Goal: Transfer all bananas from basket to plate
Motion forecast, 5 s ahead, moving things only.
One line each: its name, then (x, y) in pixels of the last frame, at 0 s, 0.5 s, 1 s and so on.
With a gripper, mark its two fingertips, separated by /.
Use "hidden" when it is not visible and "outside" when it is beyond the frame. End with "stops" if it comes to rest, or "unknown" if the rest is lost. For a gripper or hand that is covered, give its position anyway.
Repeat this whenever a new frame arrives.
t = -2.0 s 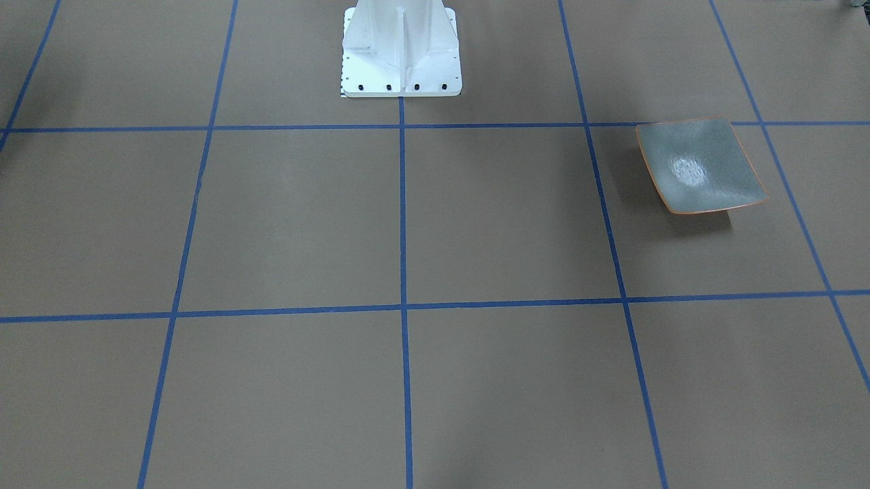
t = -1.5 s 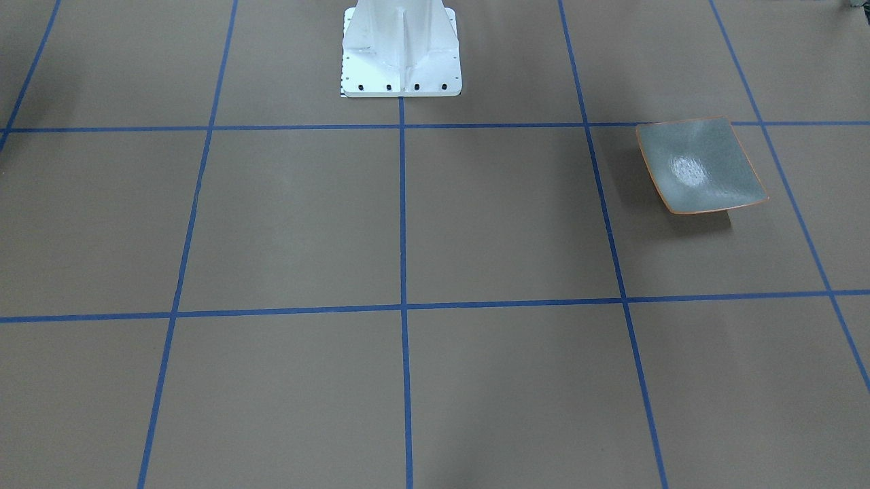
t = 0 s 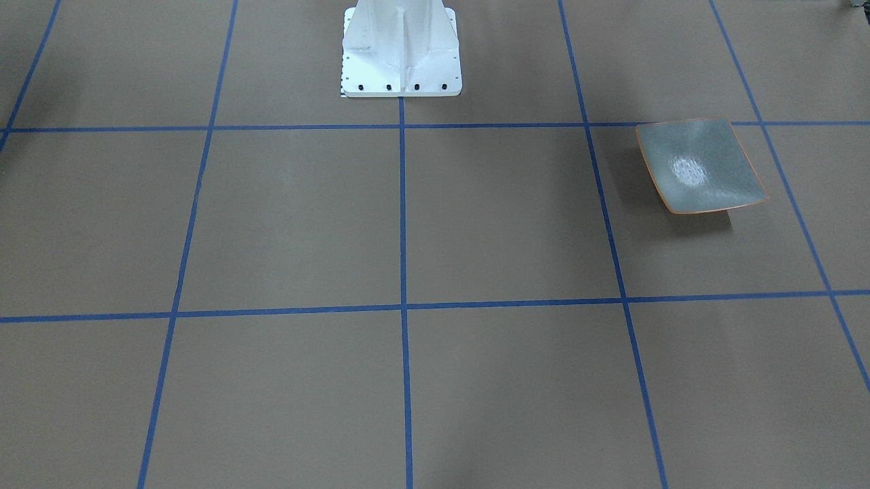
curved yellow banana: hidden hidden hidden hidden hidden hidden hidden (221, 232) (288, 212) (354, 192) (369, 187)
robot's left gripper: outside outside outside outside outside/(863, 168) (843, 203)/(805, 201) (709, 215)/(669, 216) (593, 218)/(552, 217) (479, 197)/(436, 197) (431, 176)/(386, 177) (403, 182)/(359, 185)
robot's right gripper: outside outside outside outside outside outside (113, 207)/(90, 212) (242, 176)/(219, 183) (307, 157)/(284, 166) (351, 142)/(328, 152) (368, 134)/(345, 143)

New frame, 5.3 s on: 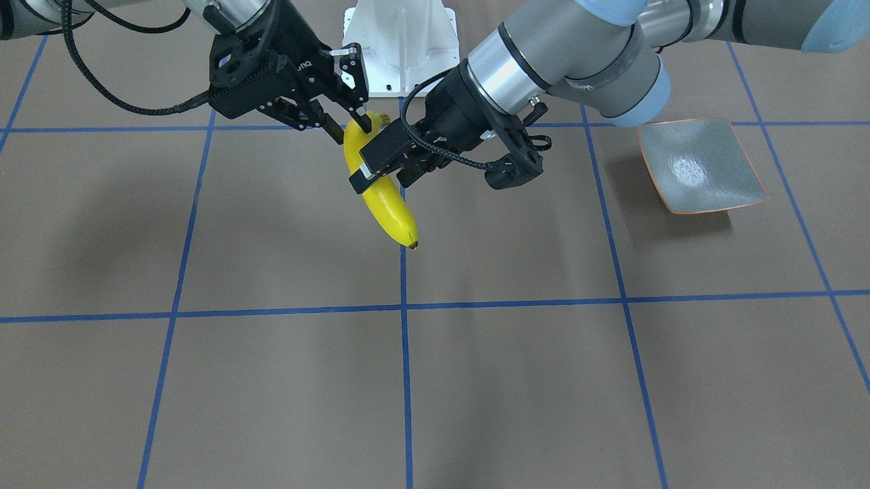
curved yellow banana: (378, 183) (384, 180) (390, 176) (393, 175) (397, 174) (500, 166) (632, 162) (688, 163) (713, 164) (725, 166) (725, 169)
robot's left gripper: (398, 182)/(355, 186) (395, 183)/(354, 188) (383, 186)/(356, 191) (378, 186)/(359, 190) (383, 185)/(365, 189) (481, 177)/(469, 181) (627, 176)/(619, 181) (696, 168)/(687, 175) (715, 174)/(705, 182) (720, 179)/(710, 187) (724, 178)/(713, 188)
robot's right gripper: (372, 131)/(349, 141) (378, 125)/(354, 136) (384, 122)/(360, 133) (389, 123)/(364, 134) (379, 106)/(330, 132) (312, 120)/(253, 146) (259, 163)/(201, 178) (231, 189)/(173, 198) (224, 198)/(167, 204) stops

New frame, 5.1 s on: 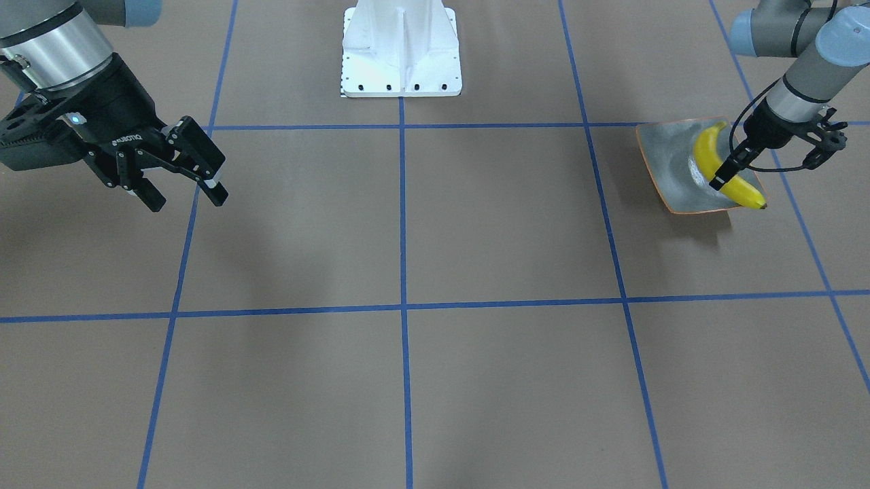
curved yellow banana: (725, 170) (715, 167) (706, 165) stops
robot's left gripper: (725, 178)/(713, 188) (732, 168)/(707, 185) (741, 168)/(716, 181) (766, 195)/(742, 206) (769, 214)/(745, 225) (766, 220)/(742, 230) (767, 218)/(743, 228) (767, 215)/(743, 225) (774, 210)/(752, 219) stops
robot's right gripper: (222, 204)/(165, 209) (198, 206)/(142, 209) (105, 215)/(47, 215) outside outside outside outside outside outside outside outside

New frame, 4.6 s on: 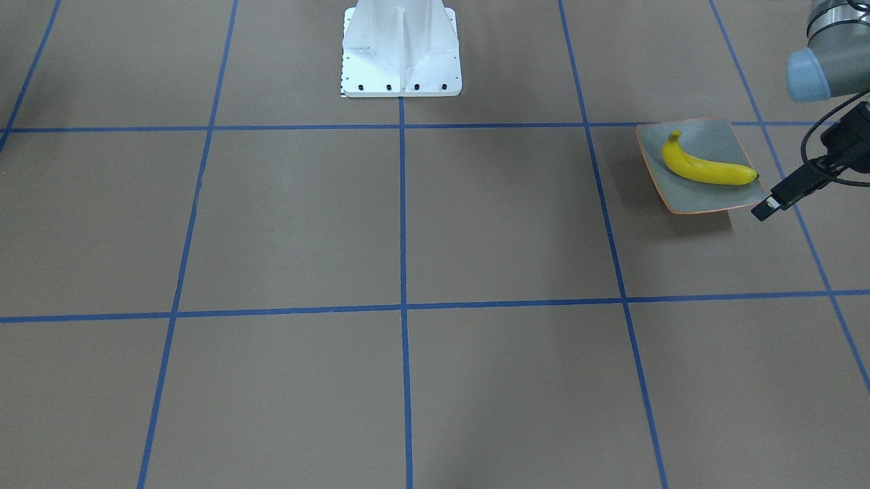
long yellow banana: hidden hidden hidden hidden hidden hidden (34, 318) (175, 280) (316, 242) (393, 217) (410, 204)
robot's left gripper: (777, 209)/(755, 218) (777, 207)/(755, 216) (777, 207)/(755, 215) (777, 207)/(755, 216) (775, 208)/(753, 216) (766, 223)/(743, 234) (711, 248)/(688, 263) (609, 247)/(579, 267) (513, 231)/(476, 253) (463, 217)/(422, 240) (445, 208)/(402, 230)
robot's right gripper: outside outside outside outside outside outside (65, 262)/(42, 268) (246, 226)/(222, 234) (370, 184)/(347, 192) (411, 164)/(387, 173) (421, 156)/(397, 166)

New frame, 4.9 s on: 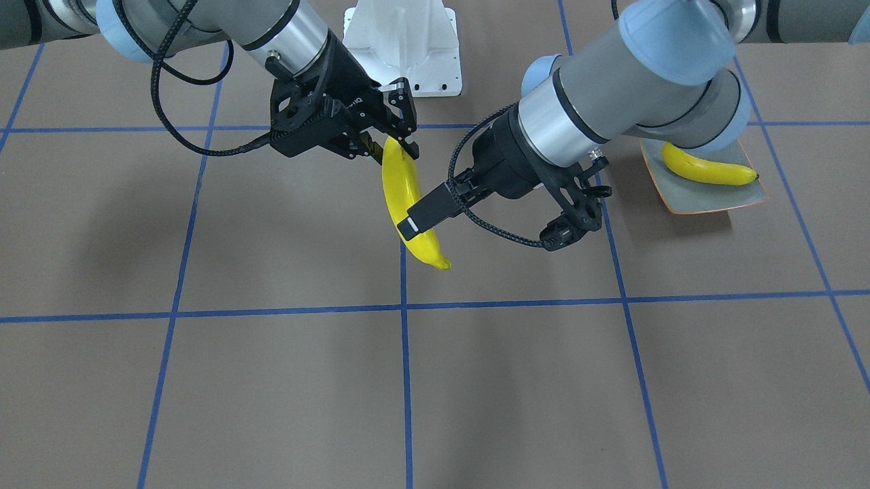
long yellow banana: (409, 205) (416, 197) (421, 190) (422, 188) (422, 186) (475, 179) (609, 164) (691, 155) (704, 162) (712, 166) (704, 162)
robot's left gripper: (447, 209)/(404, 231) (438, 204)/(395, 225) (433, 202)/(391, 222) (415, 207)/(395, 218) (417, 208)/(397, 218) (468, 209)/(452, 218) (609, 185)/(598, 191) (690, 178)/(683, 185) (716, 182)/(716, 197) (729, 202)/(736, 220) (706, 193)/(710, 210)
robot's right gripper: (420, 157)/(396, 167) (427, 148)/(402, 159) (432, 141)/(408, 152) (433, 138)/(408, 149) (437, 126)/(394, 150) (372, 120)/(320, 151) (313, 157)/(262, 179) (289, 174)/(239, 192) (279, 179)/(230, 195) (262, 185)/(214, 198) (253, 196)/(204, 206)

